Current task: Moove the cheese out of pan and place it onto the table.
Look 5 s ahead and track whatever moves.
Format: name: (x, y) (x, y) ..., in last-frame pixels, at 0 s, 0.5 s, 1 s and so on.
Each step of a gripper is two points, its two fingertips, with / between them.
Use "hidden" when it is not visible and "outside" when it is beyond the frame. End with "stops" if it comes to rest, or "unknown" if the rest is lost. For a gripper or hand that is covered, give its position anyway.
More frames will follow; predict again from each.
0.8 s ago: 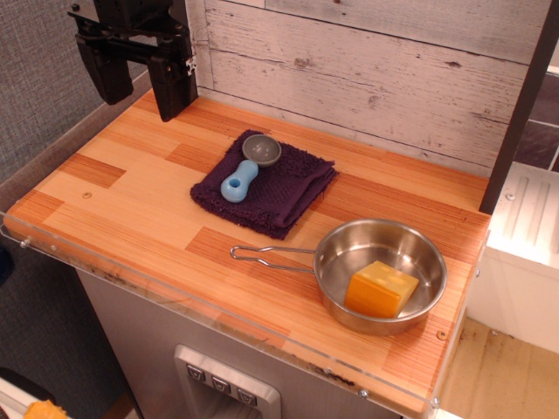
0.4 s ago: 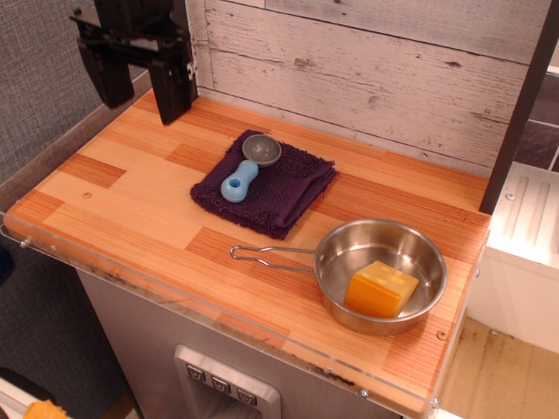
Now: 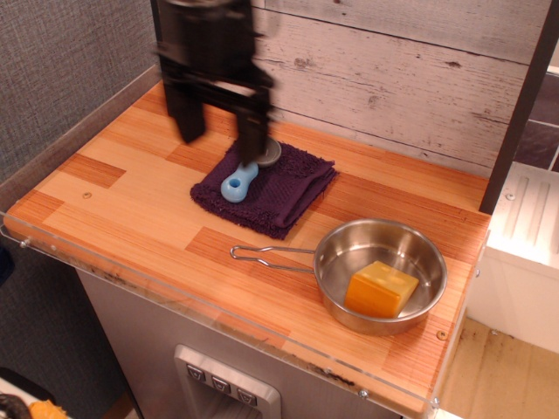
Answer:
yellow cheese wedge: (380, 290) (380, 290) (380, 290) (380, 291) (379, 300) (369, 281) (336, 220) (253, 124) (190, 121) (164, 137) (161, 151)
steel pan with wire handle: (374, 275) (374, 275) (374, 275) (374, 276) (374, 286) stops
black robot gripper: (193, 138)/(250, 160) (280, 205)/(342, 240) (330, 255)/(399, 296) (340, 277)/(410, 314) (341, 285)/(409, 323) (339, 264)/(397, 298) (311, 200)/(364, 229) (226, 110)/(276, 128) (166, 107)/(207, 125) (143, 123)/(177, 141) (134, 118)/(172, 140)

